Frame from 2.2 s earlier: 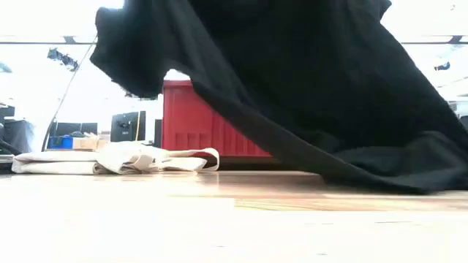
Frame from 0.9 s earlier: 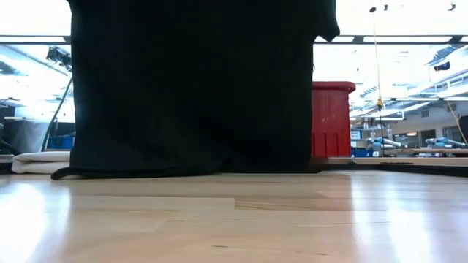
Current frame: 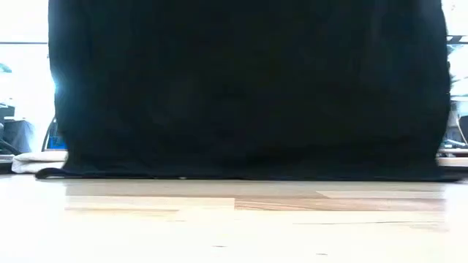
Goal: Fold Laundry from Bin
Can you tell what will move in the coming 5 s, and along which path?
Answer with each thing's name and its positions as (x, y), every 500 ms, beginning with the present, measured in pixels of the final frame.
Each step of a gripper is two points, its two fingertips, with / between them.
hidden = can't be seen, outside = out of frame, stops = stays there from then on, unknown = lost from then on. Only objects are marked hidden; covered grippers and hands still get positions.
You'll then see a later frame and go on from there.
black t-shirt: (249, 84) (238, 101) (234, 128) (246, 153) (246, 169) (244, 176) (236, 190) (234, 193) stops
robot's left gripper: outside outside outside outside (150, 58)/(151, 58) (150, 81)/(152, 80) (154, 79)/(170, 72) (147, 27)/outside outside outside outside
robot's right gripper: outside outside outside outside (354, 37)/(354, 38) (340, 75)/(341, 75) (335, 75)/(340, 77) (335, 30)/(331, 46) (367, 10)/(359, 40) outside/(345, 32) outside/(341, 23)

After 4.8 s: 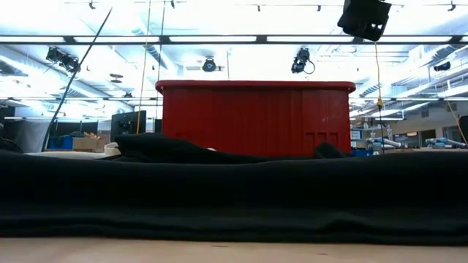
black t-shirt: (234, 193) (229, 190) (208, 170) (204, 183) (191, 173) (213, 147) (227, 145) (220, 150) (216, 153) stops
robot's left gripper: outside outside outside outside outside outside outside (177, 47)/outside (86, 120)/(53, 112) (72, 160)/(40, 157) (99, 90)/(98, 90)
robot's right gripper: outside/(342, 28) outside/(340, 19) outside/(349, 19) outside outside outside outside outside outside outside outside

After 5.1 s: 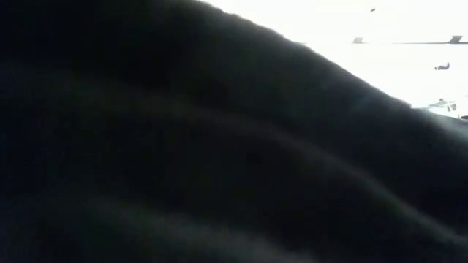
black t-shirt: (216, 153) (219, 169) (223, 175) (229, 178) (233, 181) (234, 183) (234, 183) (234, 183) (235, 183) (240, 184) (245, 186)
robot's left gripper: (116, 74)/(116, 74) (164, 37)/(165, 37) (202, 86)/(203, 86) (233, 23)/(233, 23) outside outside outside outside outside (266, 25)/(266, 25) (289, 61)/(289, 60)
robot's right gripper: outside outside/(320, 9) outside/(317, 10) (289, 23)/(301, 41) (301, 20)/(311, 38) (313, 9)/(320, 27) (279, 26)/(281, 51) (268, 7)/(263, 38) outside (303, 36)/(303, 37) (373, 55)/(373, 55)

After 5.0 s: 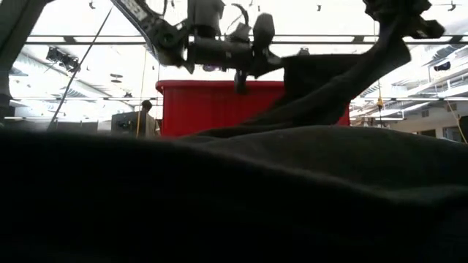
black t-shirt: (245, 186) (245, 188) (240, 193) stops
robot's left gripper: (289, 65)/(290, 65) (291, 92)/(292, 92) (275, 114)/(286, 106) (260, 138)/(267, 133) (255, 144)/(256, 143) (244, 114)/(244, 114) (221, 104)/(221, 104) (228, 72)/(228, 72) (174, 92)/(174, 92) (211, 103)/(211, 102) (229, 64)/(229, 62)
robot's right gripper: (377, 57)/(377, 57) (391, 95)/(392, 95) (397, 116)/(398, 116) (398, 118)/(400, 118) (397, 117)/(405, 118) (367, 105)/(373, 110) (309, 117)/(314, 123) (302, 135)/(309, 140) (302, 122)/(308, 128) (301, 113)/(305, 121) (376, 83)/(367, 101)

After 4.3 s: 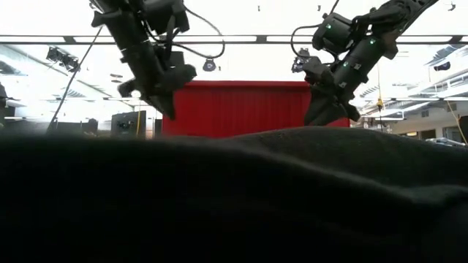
black t-shirt: (238, 195) (238, 195) (238, 195) (238, 195) (250, 197) (271, 193) (295, 187) (300, 186) stops
robot's left gripper: (176, 120)/(177, 120) (227, 64)/(227, 62) (234, 51)/(235, 49) (220, 27)/(221, 23) (211, 14)/(212, 10) (209, 4)/outside outside outside outside outside outside
robot's right gripper: (303, 125)/(310, 131) (328, 95)/(326, 109) (444, 116)/(442, 130) (467, 181)/outside outside outside outside outside outside outside outside

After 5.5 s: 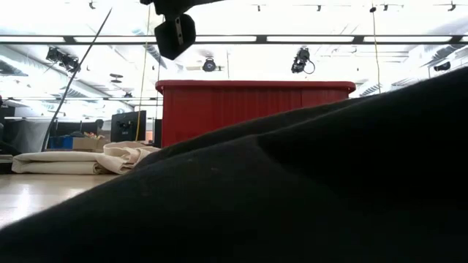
black t-shirt: (300, 186) (300, 186) (300, 186) (305, 189) (311, 192) (314, 194) (314, 194) (314, 194) (314, 194) (314, 194) (317, 198)
robot's left gripper: outside (264, 112)/(265, 110) (254, 176)/(255, 175) (245, 182)/(247, 181) (256, 175)/(257, 174) (276, 78)/(276, 77) outside outside outside (458, 135)/outside (464, 254)/outside
robot's right gripper: outside outside outside outside outside outside (466, 126)/(457, 133) (421, 161)/(420, 165) (412, 157)/(415, 161) (402, 150)/(405, 156) (401, 149)/(406, 155)

